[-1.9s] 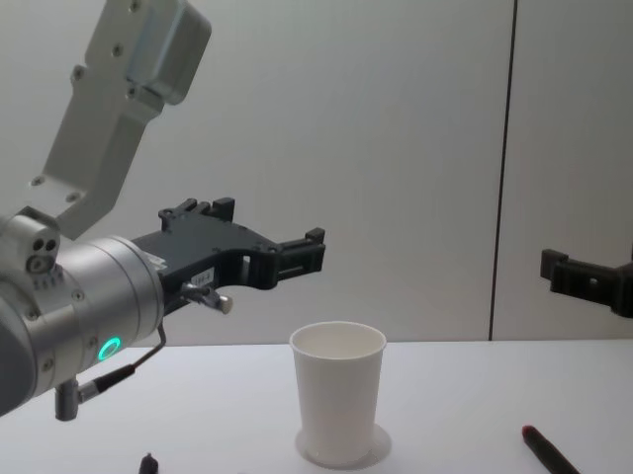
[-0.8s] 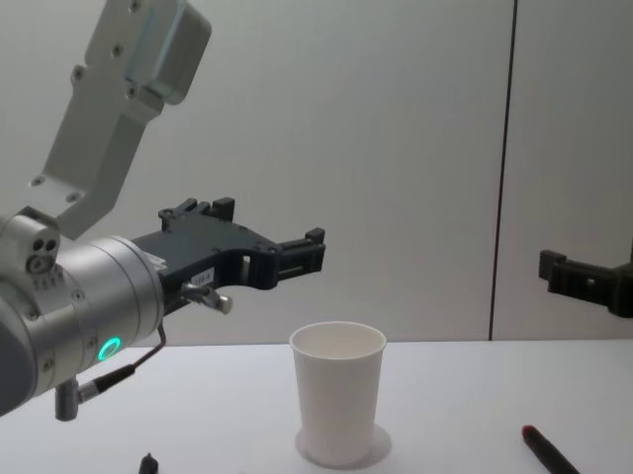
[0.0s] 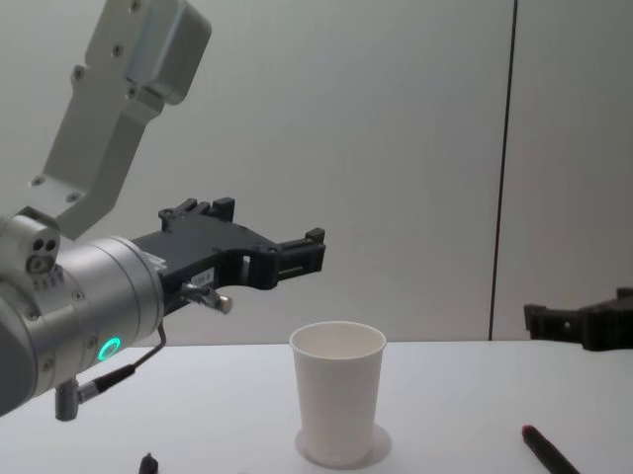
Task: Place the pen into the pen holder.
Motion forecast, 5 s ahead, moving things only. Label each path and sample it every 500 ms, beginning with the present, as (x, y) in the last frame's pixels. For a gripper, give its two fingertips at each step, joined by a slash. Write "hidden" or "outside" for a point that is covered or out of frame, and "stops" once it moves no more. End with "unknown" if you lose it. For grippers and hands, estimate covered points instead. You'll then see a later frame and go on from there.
black marker with red ends: (560, 462) (560, 462) (560, 462) (560, 462) (560, 462) (560, 462) (560, 462) (560, 462) (561, 463) (565, 446) (559, 398)
right gripper: (530, 317)/(622, 299) (523, 346)/(611, 325) (525, 368)/(609, 346) (530, 389)/(608, 364) (521, 409)/(596, 383) (511, 426)/(582, 403) (506, 437)/(569, 416) (518, 442)/(551, 429) (526, 444)/(542, 435) (522, 409)/(537, 401) (511, 349)/(525, 342)

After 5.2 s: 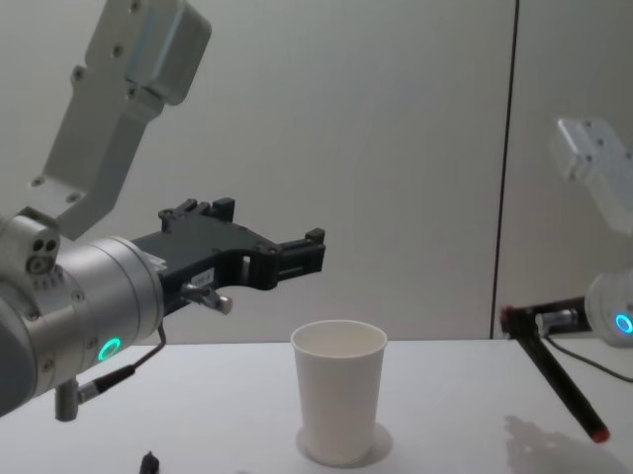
black marker with red ends: (554, 374) (511, 313) (457, 269) (400, 236) (367, 238) (345, 251) (334, 275) (329, 302) (325, 330) (322, 358) (325, 368)
right gripper: (505, 325)/(520, 319) (468, 260)/(484, 254) (420, 213)/(437, 208) (368, 179)/(387, 174) (337, 181)/(357, 176) (316, 194)/(336, 189) (305, 213)/(328, 208) (304, 226)/(336, 219) (311, 228)/(359, 219) (318, 229)/(382, 220) (356, 226)/(428, 215)

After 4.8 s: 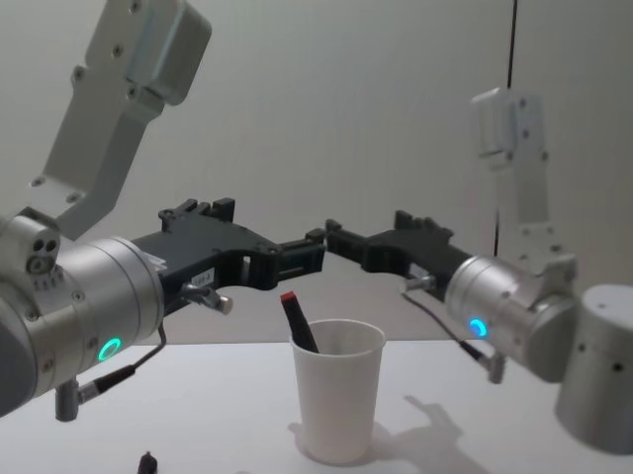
black marker with red ends: (319, 369) (333, 366) (324, 369) stops
left gripper: (226, 205)/(316, 236) (226, 205)/(316, 236) (226, 205)/(316, 236) (226, 205)/(316, 236) (226, 205)/(316, 236) (224, 211)/(315, 242) (199, 252)/(291, 279) (159, 331)/(256, 350) (121, 403)/(224, 414) (95, 449)/(202, 455) outside
right gripper: (331, 227)/(402, 218) (393, 224)/(467, 211) (473, 228)/(553, 209) (517, 250)/(593, 233) (561, 273)/(631, 256) (571, 277)/(631, 261) stops

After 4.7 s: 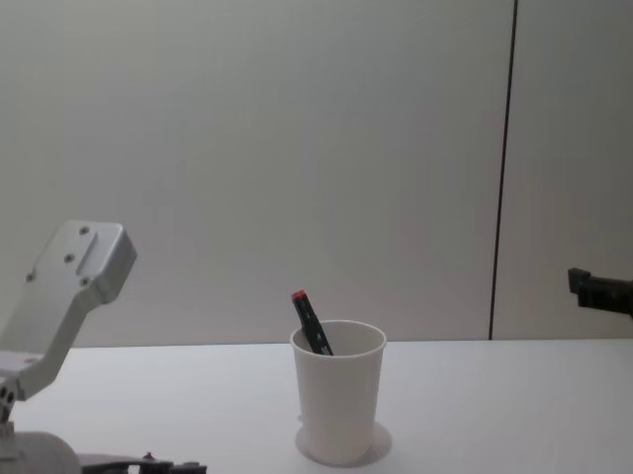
black and clear ballpoint pen: (148, 468) (148, 468) (148, 468) (148, 468) (151, 470) (159, 468) (137, 449) (145, 387) (184, 309) (247, 247) (310, 220)
left gripper: (84, 467)/(193, 471) outside outside outside outside outside (115, 435)/(136, 441) (129, 386)/(149, 393) (167, 308)/(187, 315) (228, 247)/(248, 255) (290, 220)/(308, 230)

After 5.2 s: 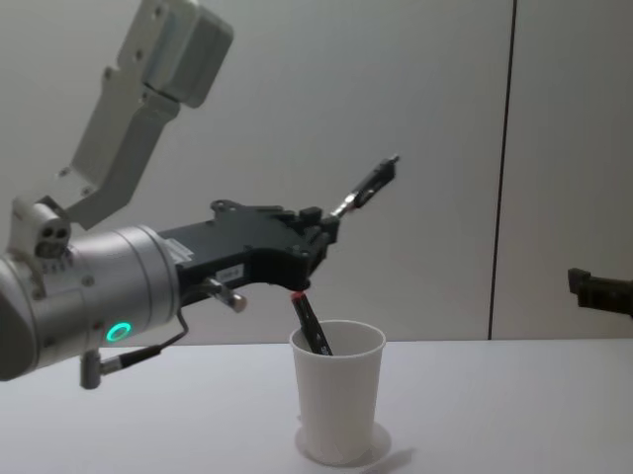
black and clear ballpoint pen: (333, 215) (389, 225) (426, 238) (450, 247) (461, 251) (464, 252) stops
left gripper: (313, 215)/(331, 225) (364, 225)/(383, 236) (398, 239)/(417, 251) (420, 249)/(439, 260) (430, 253)/(449, 264) stops
right gripper: (574, 279)/(631, 263) (574, 279)/(631, 263) (574, 279)/(631, 263) (574, 279)/(631, 263) (574, 279)/(631, 263) (579, 279)/(631, 268) (586, 290)/(631, 286) (587, 295)/(631, 304) (577, 274)/(619, 298) (554, 238)/(590, 277) (532, 216)/(566, 264)

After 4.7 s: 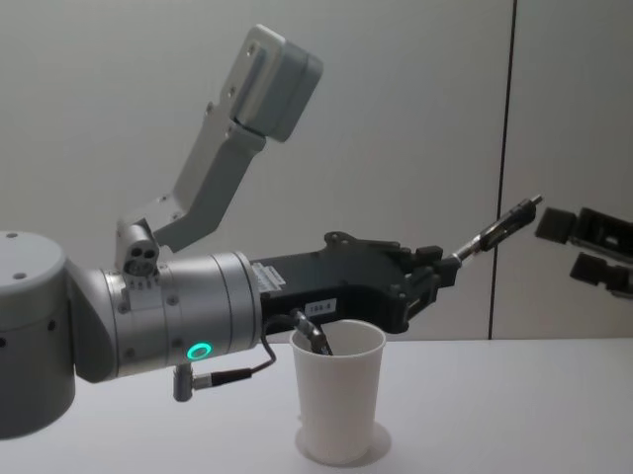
black and clear ballpoint pen: (466, 253) (466, 253) (466, 253) (466, 253) (466, 253) (466, 252) (469, 249) (472, 246) (472, 234) (463, 217) (432, 228)
left gripper: (433, 254)/(453, 266) (433, 254)/(453, 266) (433, 254)/(453, 266) (433, 254)/(453, 266) (433, 254)/(453, 266) (432, 253)/(455, 267) (423, 247)/(465, 277) (415, 242)/(476, 286) (410, 239)/(482, 291) stops
right gripper: (542, 223)/(577, 268) (525, 211)/(558, 262) (509, 199)/(540, 256) (494, 191)/(522, 250) (488, 198)/(507, 238) (483, 203)/(496, 228) (485, 199)/(496, 220) (487, 195)/(497, 212) (486, 181)/(496, 196) (473, 161)/(485, 174) (437, 174)/(452, 182)

